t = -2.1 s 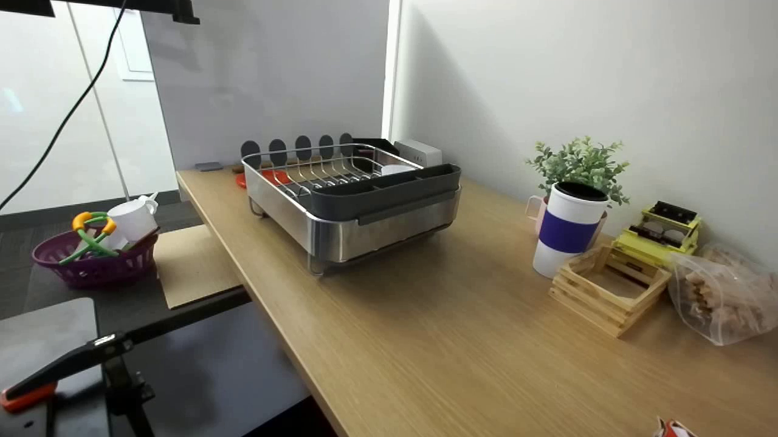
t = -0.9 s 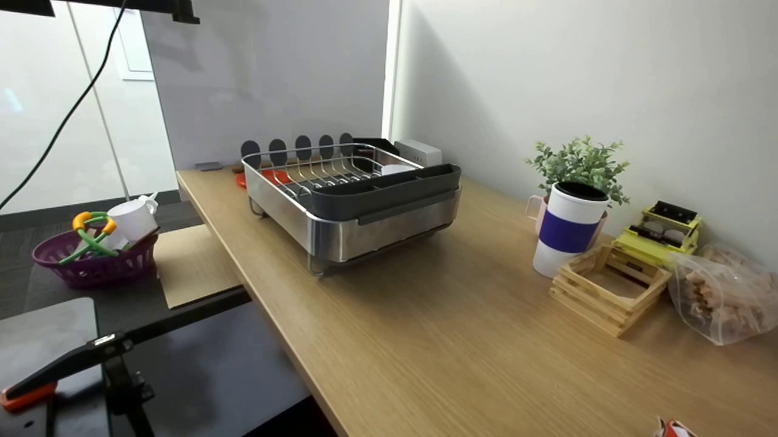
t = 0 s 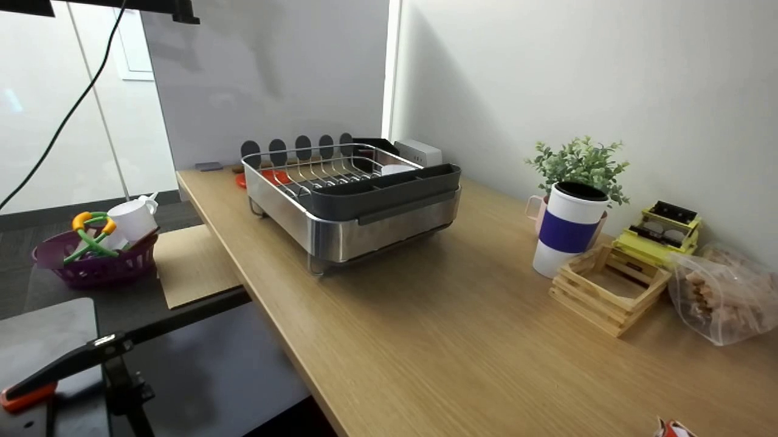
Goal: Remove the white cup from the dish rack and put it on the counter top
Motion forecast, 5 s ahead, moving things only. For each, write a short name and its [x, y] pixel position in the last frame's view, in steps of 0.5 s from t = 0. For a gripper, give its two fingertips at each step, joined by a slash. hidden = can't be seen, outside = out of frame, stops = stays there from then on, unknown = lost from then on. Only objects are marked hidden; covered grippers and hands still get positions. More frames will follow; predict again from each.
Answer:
gripper: outside outside/[328, 15] [381, 76]/[346, 74] [387, 97]/[354, 93] [395, 102]/[363, 96] [413, 122]/[379, 113] [414, 131]/[377, 121] [415, 135]/[377, 125] [426, 137]/[387, 128] [420, 156]/[383, 145] [415, 160]/[381, 148]

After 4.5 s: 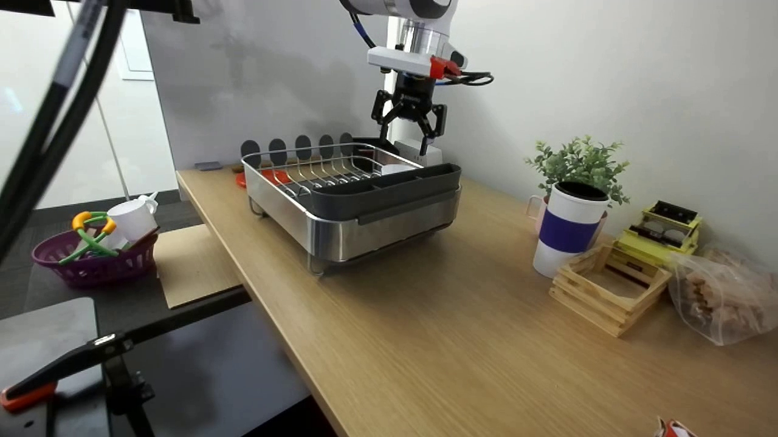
white cup: [397, 185] [397, 185] [397, 185] [397, 185] [397, 185] [397, 185] [397, 185] [397, 185] [397, 185] [397, 172] [397, 159]
gripper: [421, 155]/[384, 145] [415, 160]/[380, 149] [410, 162]/[377, 150] [405, 160]/[373, 148] [397, 158]/[366, 146] [399, 168]/[367, 155] [405, 171]/[368, 161] [414, 175]/[377, 166] [406, 183]/[387, 177] [395, 179]/[393, 179] [386, 164]/[385, 164]

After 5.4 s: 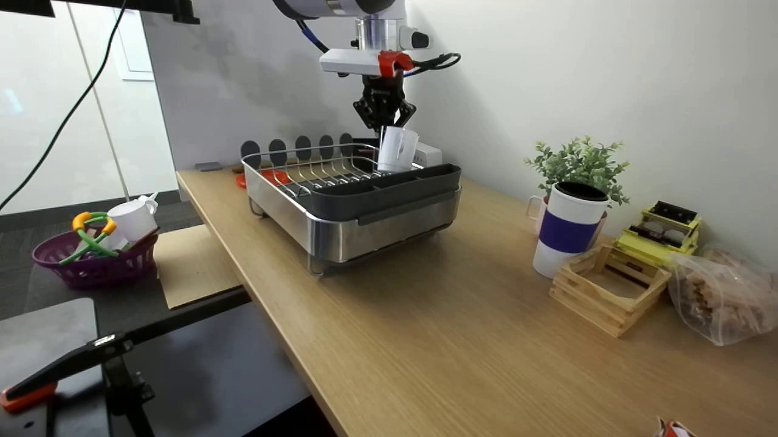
white cup: [397, 149] [413, 130] [429, 110] [441, 97] [453, 94] [497, 84] [507, 111] [531, 145] [539, 174] [527, 188] [526, 198]
gripper: [387, 148]/[386, 148] [398, 115]/[397, 115] [419, 91]/[418, 91] [425, 92]/[424, 91] [443, 86]/[441, 86] [487, 75]/[486, 74] [498, 95]/[497, 95] [539, 138]/[538, 137] [537, 164]/[536, 163] [526, 182]/[525, 182] [527, 183]/[527, 182]

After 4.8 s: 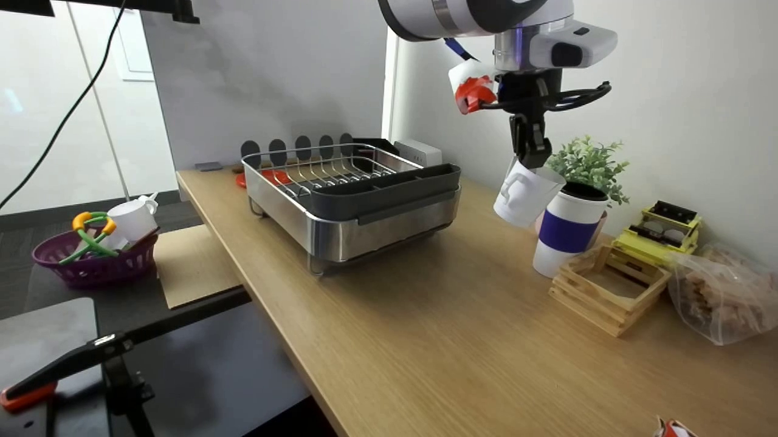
white cup: [528, 194] [524, 203] [509, 243] [513, 266] [519, 286] [535, 282] [552, 278] [563, 282] [560, 294] [560, 301] [553, 298]
gripper: [527, 183]/[526, 182] [526, 191]/[526, 190] [517, 235]/[517, 235] [506, 269]/[507, 269] [531, 287]/[531, 287] [560, 278]/[560, 277] [565, 271]/[565, 270] [570, 274]/[570, 273] [569, 286]/[569, 285] [562, 292]/[565, 285] [549, 301]/[557, 279]

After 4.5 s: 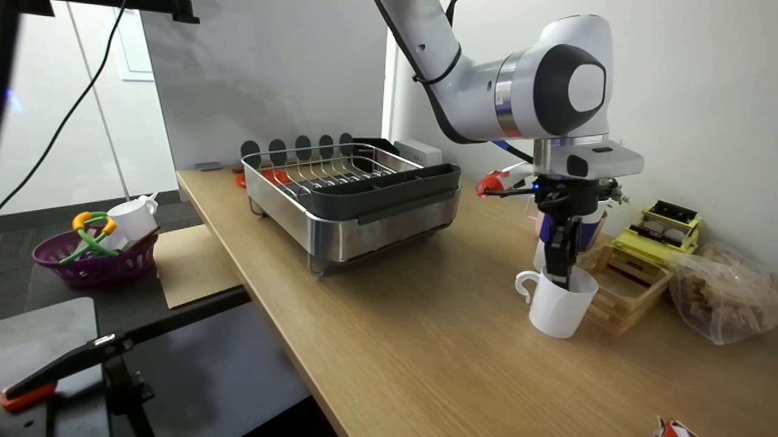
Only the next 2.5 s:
white cup: [560, 301] [553, 298] [545, 295] stops
gripper: [561, 293]/[564, 285] [548, 301]/[557, 278] [554, 274]/[566, 241] [562, 225]/[571, 188] [561, 188]/[568, 150] [559, 193]/[567, 155]

